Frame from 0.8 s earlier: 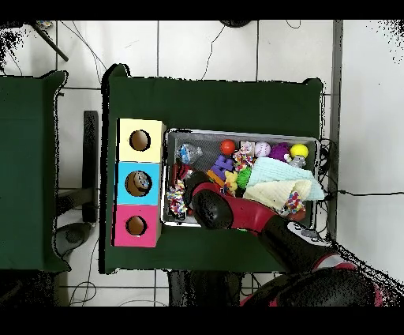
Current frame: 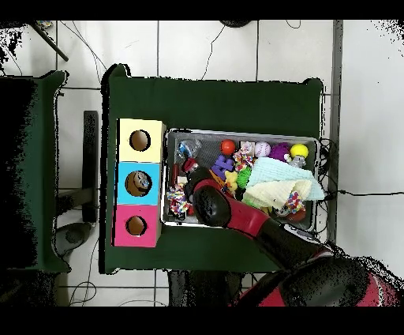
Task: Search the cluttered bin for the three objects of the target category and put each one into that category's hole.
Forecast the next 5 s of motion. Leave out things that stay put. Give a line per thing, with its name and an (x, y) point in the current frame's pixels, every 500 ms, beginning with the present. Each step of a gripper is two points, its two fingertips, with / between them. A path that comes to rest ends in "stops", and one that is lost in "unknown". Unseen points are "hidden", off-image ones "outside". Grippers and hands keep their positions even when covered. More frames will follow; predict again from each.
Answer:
gripper: (188, 154)/(196, 160) (191, 152)/(198, 159) (196, 150)/(203, 156) (191, 150)/(198, 155) (181, 158)/(189, 163) (177, 161)/(185, 165) (179, 160)/(188, 165) (186, 159)/(194, 164) (185, 159)/(192, 165) (181, 158)/(188, 164) (180, 158)/(188, 164)

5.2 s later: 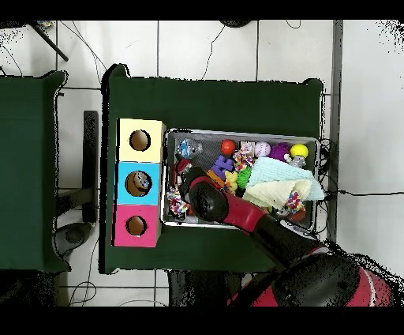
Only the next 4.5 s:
clear plastic bottle with blue label: (189, 149) (201, 150) (207, 148) (209, 148) (215, 148) stops
gripper: (181, 158)/(189, 164) (188, 154)/(195, 161) (193, 150)/(200, 157) (193, 150)/(199, 156) (198, 140)/(202, 148) (196, 140)/(199, 148) (203, 141)/(205, 150) (207, 145)/(207, 154) (209, 147)/(208, 157) (211, 148)/(210, 158)

